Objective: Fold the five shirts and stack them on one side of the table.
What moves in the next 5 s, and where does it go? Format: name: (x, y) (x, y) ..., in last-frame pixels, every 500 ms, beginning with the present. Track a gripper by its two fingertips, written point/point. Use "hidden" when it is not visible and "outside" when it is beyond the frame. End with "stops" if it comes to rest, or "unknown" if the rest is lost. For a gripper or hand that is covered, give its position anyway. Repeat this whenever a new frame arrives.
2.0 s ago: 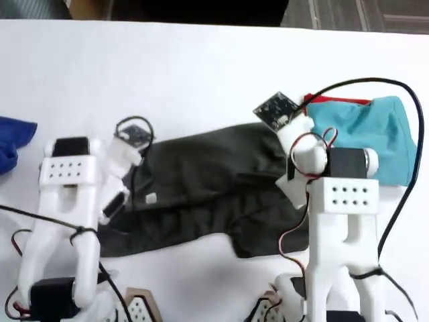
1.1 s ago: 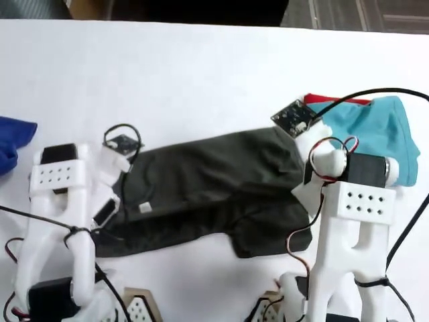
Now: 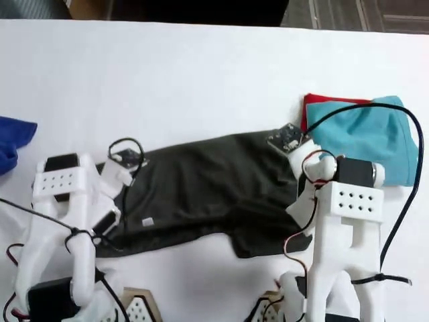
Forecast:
black shirt: (200, 195) (200, 194) (200, 194) (199, 193) (199, 193) (198, 188) (197, 185) stops
left gripper: (106, 234)/(102, 232) (113, 243)/(103, 237) (118, 242)/(101, 232) (112, 197)/(88, 188) (113, 199)/(92, 187) (112, 175)/(93, 167) (111, 169)/(93, 161) (113, 188)/(94, 178) (115, 207)/(94, 195) (112, 202)/(90, 189) (112, 169)/(91, 161)
right gripper: (308, 212)/(311, 210) (303, 219)/(311, 213) (297, 216)/(310, 207) (284, 173)/(300, 164) (280, 169)/(295, 160) (275, 161)/(291, 153) (274, 160)/(290, 151) (269, 161)/(284, 153) (265, 160)/(281, 151) (271, 156)/(286, 147) (258, 194)/(272, 183)

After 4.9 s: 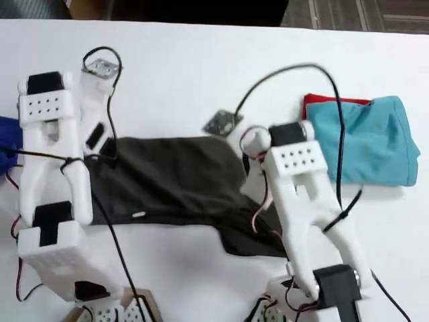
left gripper: (111, 167)/(90, 160) (115, 174)/(95, 167) (119, 182)/(99, 174) stops
right gripper: (259, 193)/(273, 182) (253, 197)/(267, 186) (247, 202)/(261, 190) (243, 215)/(255, 203) (240, 235)/(251, 222) (240, 239)/(251, 225) (244, 234)/(255, 221) (239, 246)/(249, 231) (236, 254)/(246, 240) (237, 253)/(245, 240) (238, 250)/(246, 239)

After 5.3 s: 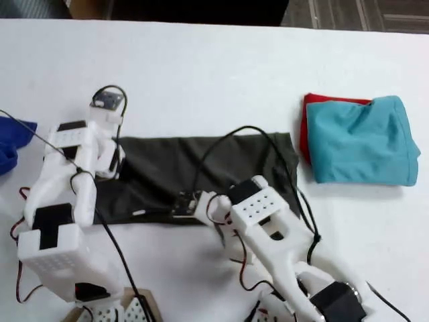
black shirt: (196, 185) (196, 185) (196, 185) (196, 185) (195, 183) (194, 181) (192, 176) stops
right gripper: (240, 250)/(249, 237) (241, 246)/(251, 233) (238, 254)/(246, 241) (240, 235)/(243, 232) (245, 214)/(248, 211) (249, 193)/(252, 190) (247, 162)/(251, 160) (238, 149)/(246, 142) (249, 160)/(261, 150) (251, 217)/(262, 206) (250, 216)/(256, 208)

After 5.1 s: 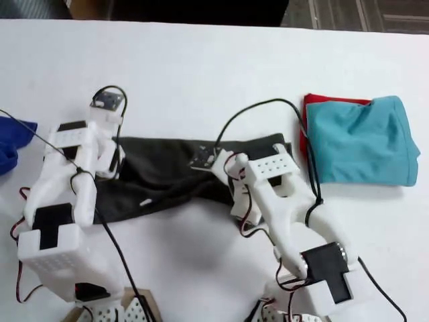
right gripper: (249, 215)/(255, 209) (249, 192)/(252, 189) (273, 163)/(276, 160) (260, 157)/(263, 154) (247, 151)/(250, 148) (235, 158)/(239, 155) (227, 163)/(231, 160) (226, 154)/(229, 152) (221, 148)/(225, 145) (236, 145)/(245, 137) (245, 152)/(256, 144)

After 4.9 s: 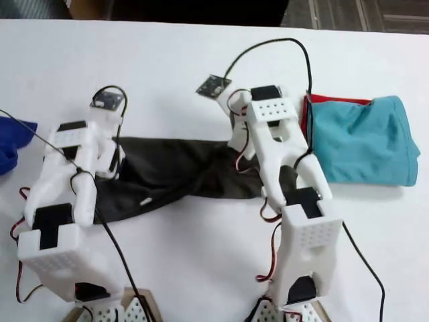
left gripper: (121, 184)/(101, 177) (121, 184)/(101, 177) (121, 184)/(101, 177) (121, 184)/(101, 177) (121, 184)/(101, 177) (121, 184)/(101, 177) (133, 183)/(114, 175) (154, 181)/(135, 171) (174, 178)/(157, 168) (188, 189)/(172, 176) (196, 192)/(181, 179)
right gripper: (243, 153)/(254, 144) (253, 150)/(264, 141) (257, 141)/(268, 133) (251, 143)/(261, 134) (244, 164)/(255, 155) (246, 184)/(257, 174) (256, 194)/(268, 186) (269, 202)/(282, 194) (282, 210)/(296, 203) stops

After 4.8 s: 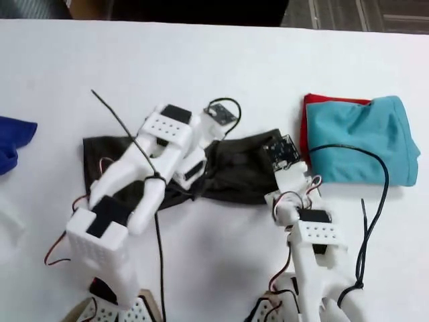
black shirt: (188, 173) (188, 173) (188, 173) (187, 174) (187, 174) (187, 174) (187, 174) (186, 174) (185, 173) (171, 168) (171, 168)
left gripper: (196, 197)/(180, 182) (196, 186)/(182, 173) (197, 176)/(183, 164) (200, 195)/(187, 182) (160, 190)/(144, 180) (119, 185)/(101, 178) (101, 180)/(83, 174) (100, 175)/(83, 170) (98, 171)/(82, 166) (79, 154)/(67, 152) (91, 156)/(71, 155)
right gripper: (284, 210)/(298, 203) (285, 210)/(299, 203) (286, 210)/(300, 203) (293, 208)/(308, 204) stops

